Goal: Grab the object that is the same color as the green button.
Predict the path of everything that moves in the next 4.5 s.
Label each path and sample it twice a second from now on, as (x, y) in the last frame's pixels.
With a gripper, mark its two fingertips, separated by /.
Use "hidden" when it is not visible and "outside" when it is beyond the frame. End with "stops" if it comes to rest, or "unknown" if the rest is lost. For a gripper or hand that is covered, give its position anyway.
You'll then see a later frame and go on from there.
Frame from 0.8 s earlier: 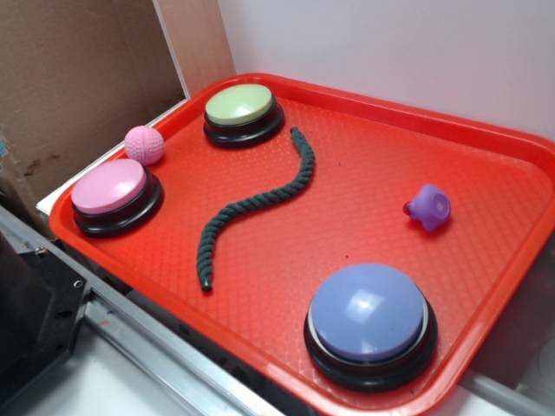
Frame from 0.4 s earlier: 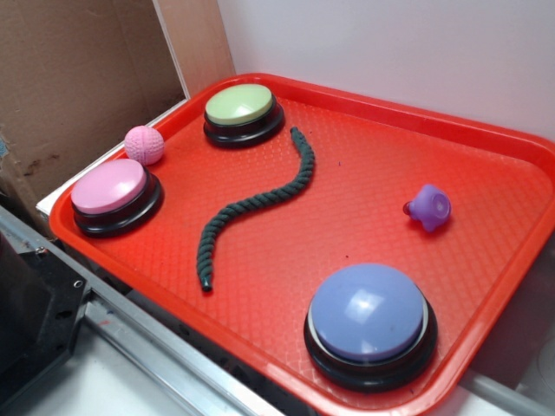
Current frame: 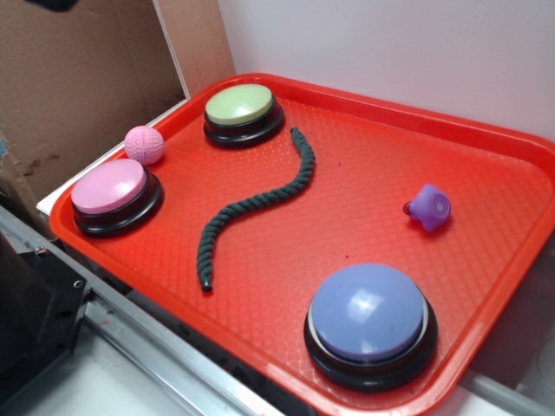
dark green rope: (258, 202) (258, 202) (258, 202) (258, 202) (258, 202) (257, 202) (255, 203) (230, 161) (189, 92) (156, 36)
robot's right gripper: outside outside/(94, 9) (156, 25)/(197, 51) (187, 137)/(220, 175) (196, 171)/(233, 202) (206, 193)/(243, 222) (206, 210)/(225, 228) (200, 210)/(211, 221) (165, 94)/(177, 100) outside

